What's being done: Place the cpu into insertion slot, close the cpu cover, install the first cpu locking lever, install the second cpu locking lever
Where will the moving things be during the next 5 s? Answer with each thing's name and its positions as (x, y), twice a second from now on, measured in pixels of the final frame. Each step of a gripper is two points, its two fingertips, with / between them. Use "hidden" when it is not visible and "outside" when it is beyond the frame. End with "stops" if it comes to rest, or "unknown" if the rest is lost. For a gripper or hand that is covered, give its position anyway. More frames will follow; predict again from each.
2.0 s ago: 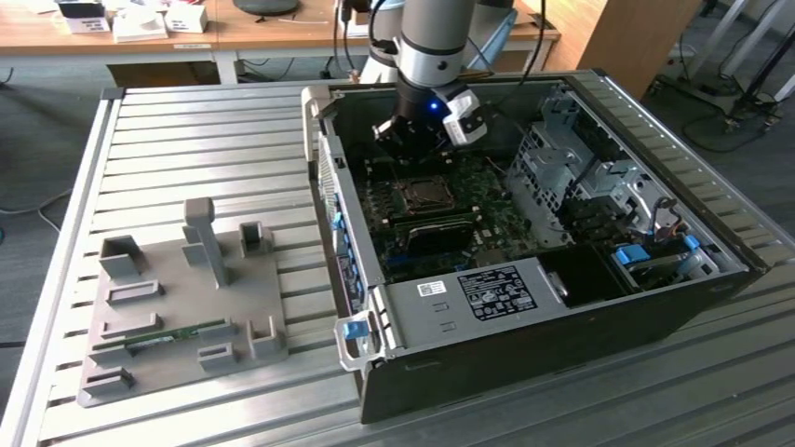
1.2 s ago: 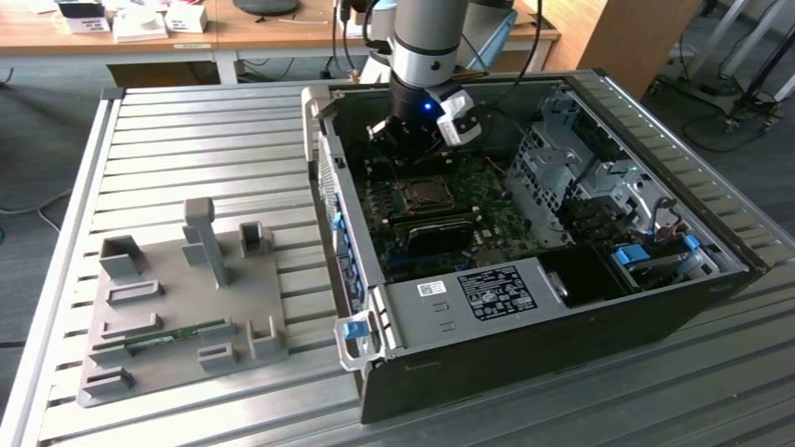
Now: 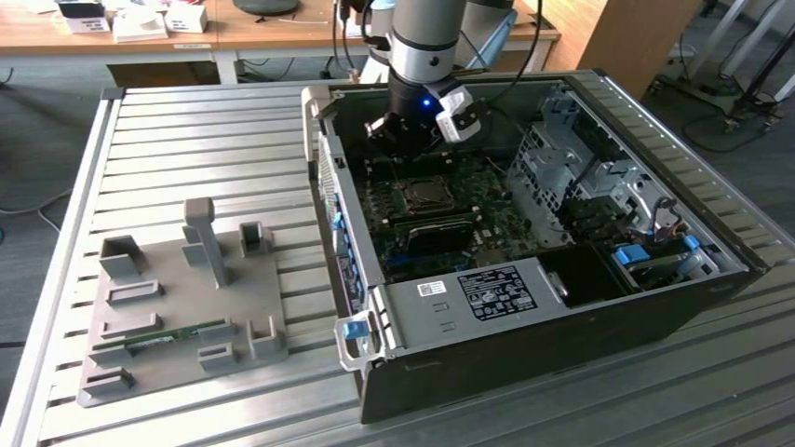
black robot gripper: (411, 153)/(417, 153) (406, 153)/(412, 153) (400, 154)/(406, 154) (395, 154)/(402, 154) (393, 154)/(399, 154) stops

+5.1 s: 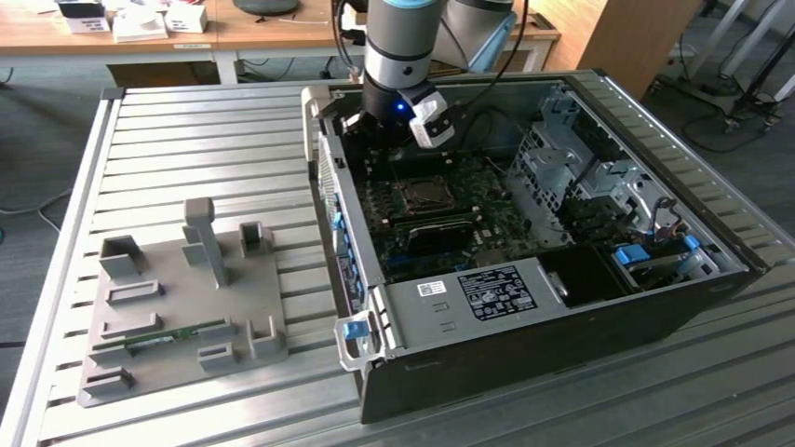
metal CPU locking lever: (393, 166) (393, 166) (394, 166) (397, 163) (401, 163) (406, 164) (410, 166) (414, 167) stops
black robot gripper: (386, 154)/(393, 154) (389, 154)/(395, 154) (392, 153)/(398, 153) (397, 152)/(403, 152) (401, 151)/(407, 151) (404, 151)/(410, 151) (408, 150)/(414, 150) stops

